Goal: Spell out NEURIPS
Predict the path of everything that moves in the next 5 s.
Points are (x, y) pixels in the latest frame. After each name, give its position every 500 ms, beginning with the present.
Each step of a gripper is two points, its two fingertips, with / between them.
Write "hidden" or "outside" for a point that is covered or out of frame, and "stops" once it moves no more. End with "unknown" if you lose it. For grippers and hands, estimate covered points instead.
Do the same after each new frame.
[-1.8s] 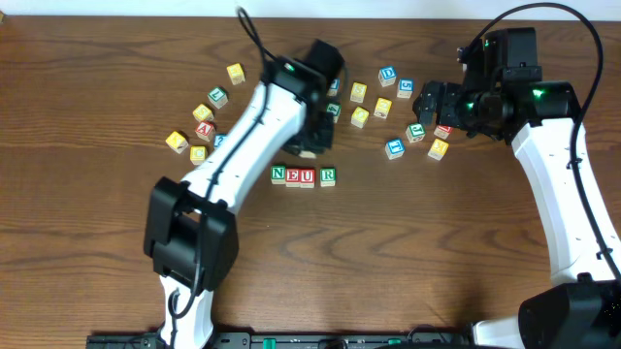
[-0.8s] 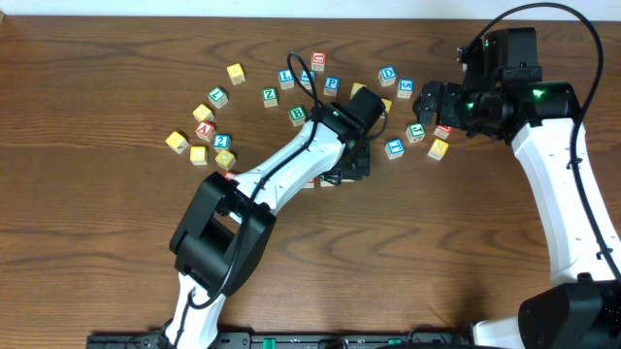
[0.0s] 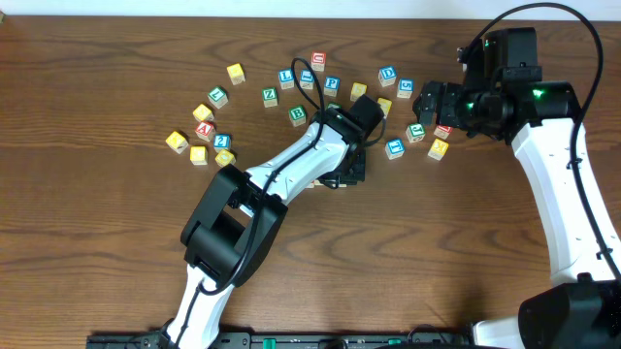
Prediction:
robot's left gripper: (343, 178)/(354, 179) (339, 176)/(351, 177) (336, 174)/(354, 176) (338, 173)/(353, 175) (335, 175)/(348, 176) (336, 168)/(353, 171) (344, 156)/(356, 157) (353, 166)/(361, 167) (354, 175)/(362, 176) (354, 176)/(362, 178) (350, 174)/(358, 175)

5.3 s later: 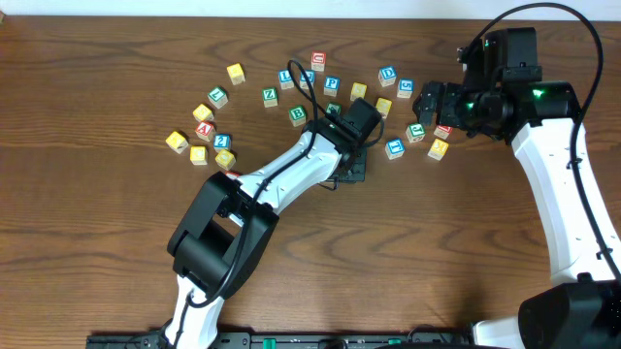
robot's left gripper: (347, 172)/(356, 173) (343, 174)/(353, 175) (326, 138)/(341, 139) (209, 117)/(225, 114) (187, 119)/(213, 114) (185, 116)/(216, 111) (185, 115)/(216, 109) (188, 116)/(218, 110) (188, 116)/(219, 110) (184, 114)/(215, 108) (182, 113)/(213, 107)
robot's right gripper: (415, 106)/(462, 113) (415, 106)/(462, 113) (415, 106)/(462, 113) (415, 104)/(462, 112) (400, 96)/(442, 100) (391, 78)/(433, 83) (352, 73)/(396, 75) (346, 68)/(389, 69) (347, 66)/(389, 66) (334, 54)/(368, 56) (314, 79)/(343, 80)

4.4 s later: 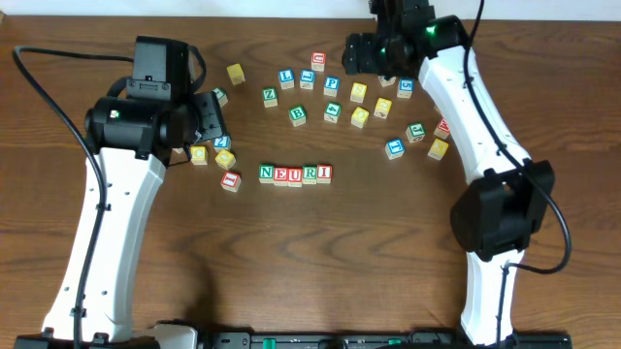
blue P block: (331, 86) (331, 86) (331, 86) hidden hidden hidden (381, 113) (365, 142) (348, 170) (345, 179) (346, 182)
robot's right gripper: (342, 58)/(378, 60) (310, 73)/(340, 74) (319, 72)/(344, 74) (324, 81)/(340, 82) (327, 80)/(337, 81) (336, 61)/(345, 61) (375, 107)/(386, 107) (359, 153)/(369, 153) (340, 166)/(349, 166) (333, 170)/(354, 171) (348, 166)/(368, 167)

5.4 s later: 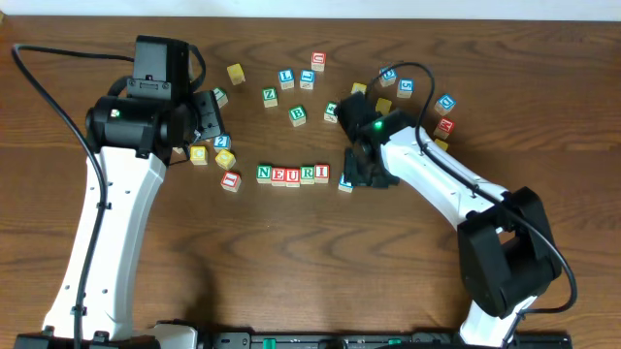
blue P block: (346, 182) (343, 181) hidden hidden hidden hidden (336, 174) stops
robot's right gripper: (362, 179)/(372, 180) (355, 188)/(365, 189) (348, 182)/(357, 183) (350, 193)/(353, 193) (339, 190)/(340, 190) (338, 188)/(338, 188) (355, 121)/(369, 123) (367, 61)/(384, 62) (352, 70)/(372, 71) (353, 80)/(372, 81) (352, 83)/(370, 84)

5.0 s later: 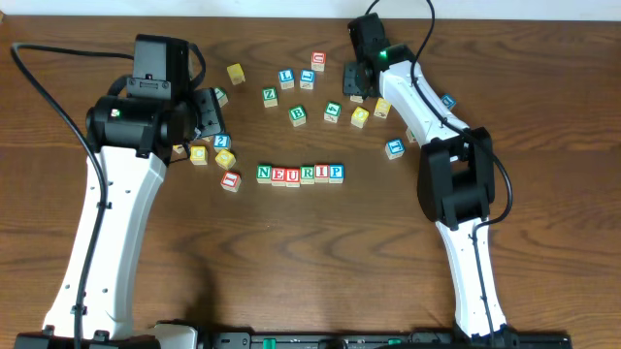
yellow S block: (358, 92) (358, 92) (375, 93) (393, 95) (386, 124) (367, 165) (363, 178) (361, 181) (358, 180) (356, 176) (356, 174)
robot's right gripper: (352, 83)/(370, 84) (356, 87)/(367, 88) (359, 89)/(367, 90) (381, 58)/(392, 58) (383, 122)/(394, 122) (358, 161)/(368, 160) (356, 176)/(366, 176) (356, 176)/(365, 176) (352, 178)/(362, 178) (351, 170)/(360, 171) (351, 170)/(361, 170)

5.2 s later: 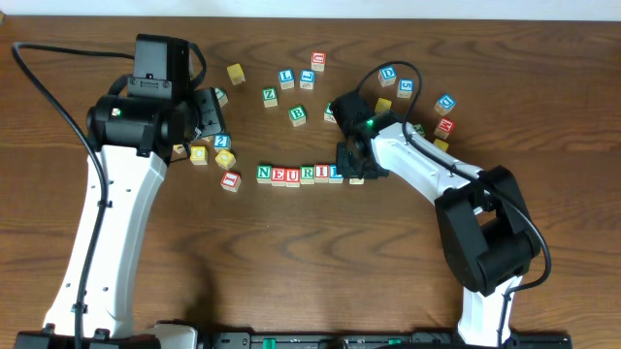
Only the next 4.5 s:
yellow S block: (356, 174) (356, 173) (355, 172) (357, 173) (358, 175) (360, 177) (363, 178) stops
robot's right gripper: (351, 170)/(361, 170) (352, 167)/(361, 168) (349, 167)/(363, 167) (349, 167)/(364, 168) (349, 168)/(365, 169) (349, 168)/(366, 169) (359, 167)/(374, 169) (360, 169)/(375, 171) stops

